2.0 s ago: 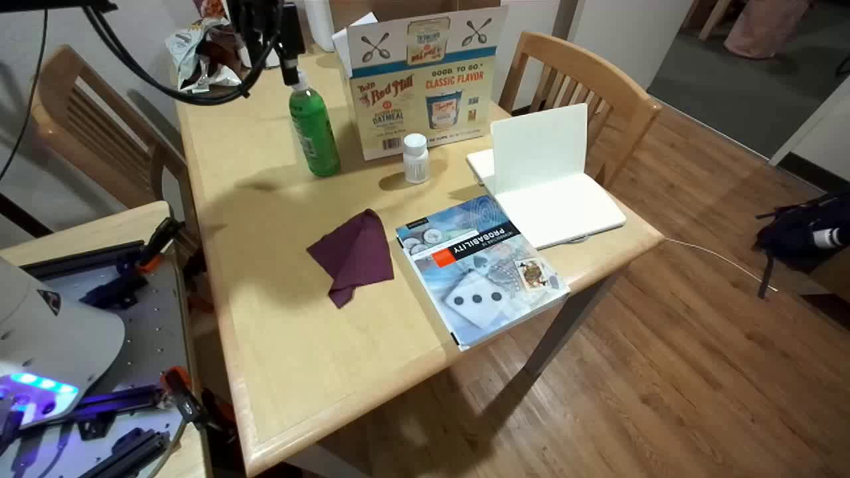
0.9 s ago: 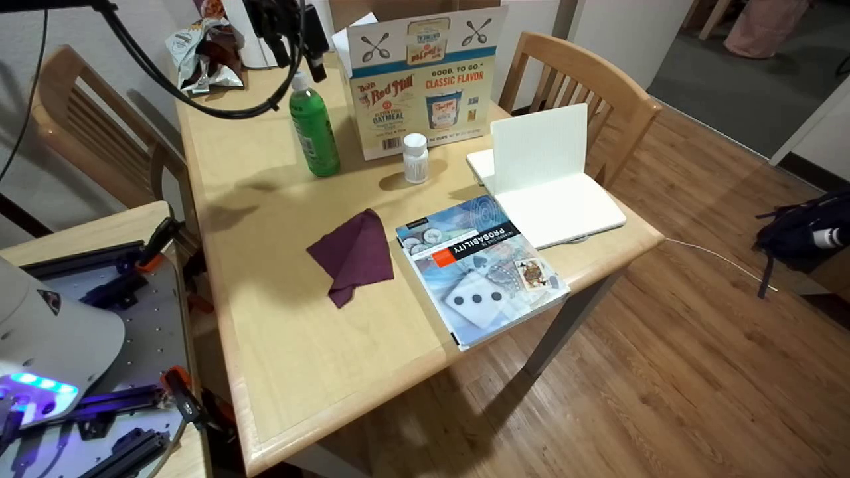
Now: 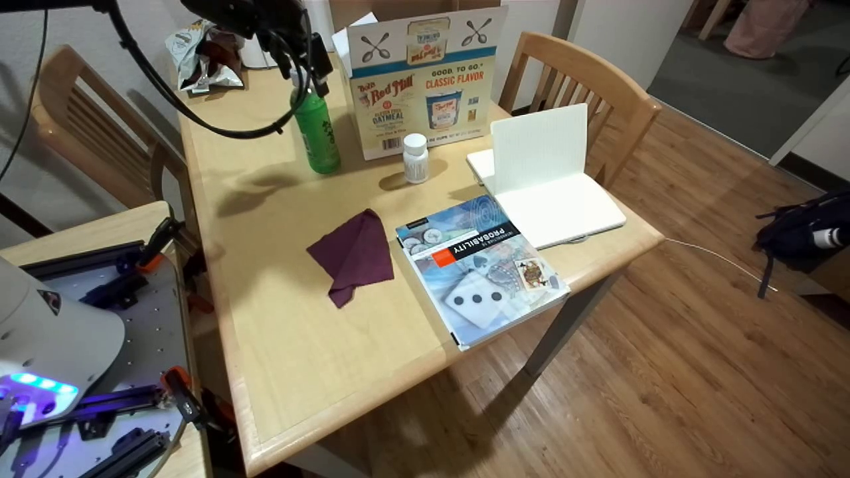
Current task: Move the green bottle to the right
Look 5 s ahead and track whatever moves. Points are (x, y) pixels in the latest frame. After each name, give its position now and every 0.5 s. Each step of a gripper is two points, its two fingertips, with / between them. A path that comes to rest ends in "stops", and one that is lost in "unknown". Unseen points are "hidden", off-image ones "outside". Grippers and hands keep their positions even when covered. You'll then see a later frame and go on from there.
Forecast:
green tea bottle: (313, 127) (313, 127) (313, 127) (313, 127) (313, 127) (313, 127) (313, 127) (314, 125) (301, 127) (279, 108) (251, 91)
gripper: (323, 94)/(291, 78) (318, 96)/(287, 79) (317, 92)/(283, 76) (318, 104)/(284, 86) (328, 85)/(289, 70) (320, 92)/(297, 82) (321, 94)/(293, 82) (315, 90)/(301, 83) (304, 90)/(288, 83) (296, 71)/(279, 65) (263, 60)/(243, 50)

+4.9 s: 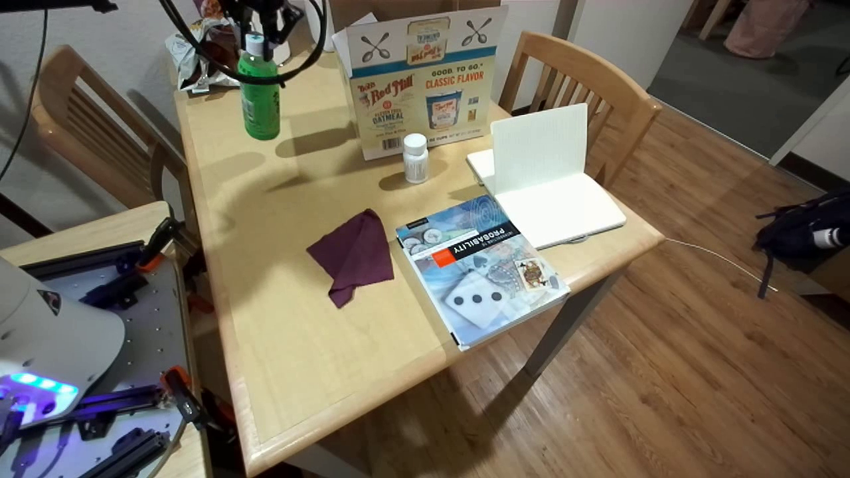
green tea bottle: (260, 92) (193, 87) (158, 89) (169, 109) (192, 119) (231, 123) (265, 127) (283, 133) (302, 139) (301, 148) (293, 159)
gripper: (267, 59)/(248, 49) (220, 59)/(197, 45) (189, 56)/(163, 39) (198, 73)/(170, 58) (200, 66)/(170, 55) (231, 65)/(204, 62) (250, 72)/(229, 71) (258, 72)/(244, 72) (272, 73)/(267, 72) (268, 84)/(270, 79) (239, 119)/(249, 109)

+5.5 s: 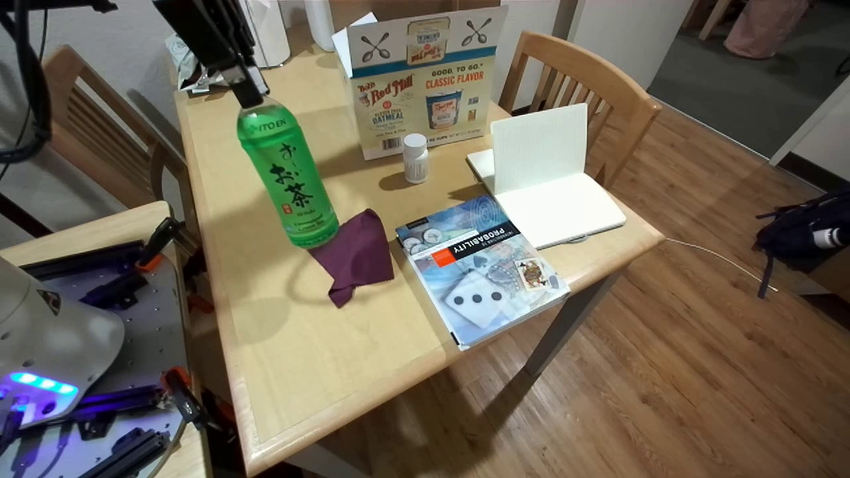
green tea bottle: (286, 169) (287, 176) (293, 186) (295, 188) (279, 189) (275, 183) (275, 182) (273, 184) (265, 194) (258, 208) (250, 222)
gripper: (255, 105)/(262, 97) (259, 113)/(265, 106) (270, 129)/(273, 122) (274, 133)/(277, 126) (261, 142)/(267, 132) (255, 141)/(265, 127) (255, 141)/(265, 127) (254, 140)/(263, 126) (246, 161)/(254, 145) (235, 181)/(239, 166) (226, 197)/(228, 182)

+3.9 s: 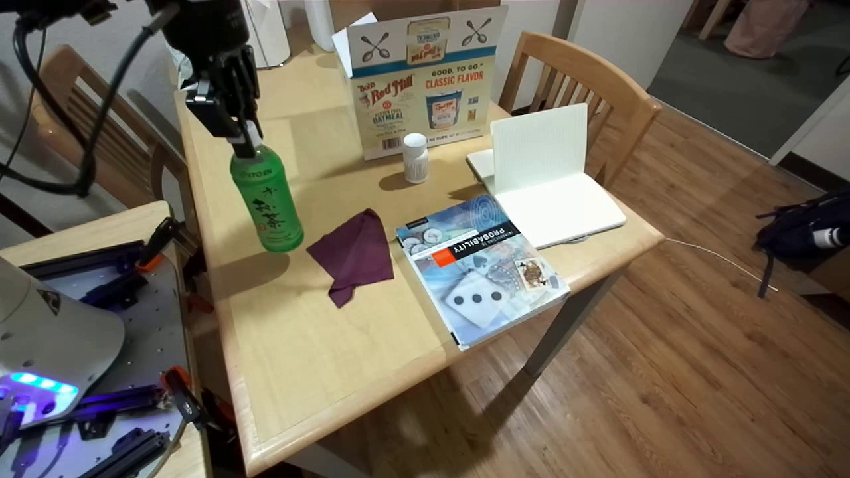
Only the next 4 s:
green tea bottle: (266, 193) (259, 206) (251, 220) (246, 232) (247, 240) (248, 254) (248, 274) stops
gripper: (248, 157)/(255, 142) (236, 179)/(240, 163) (226, 197)/(228, 182) (228, 195)/(228, 180) (227, 201)/(229, 184) (230, 224)/(231, 205) (235, 248)/(235, 221) (235, 248)/(234, 202) (217, 177)/(215, 143)

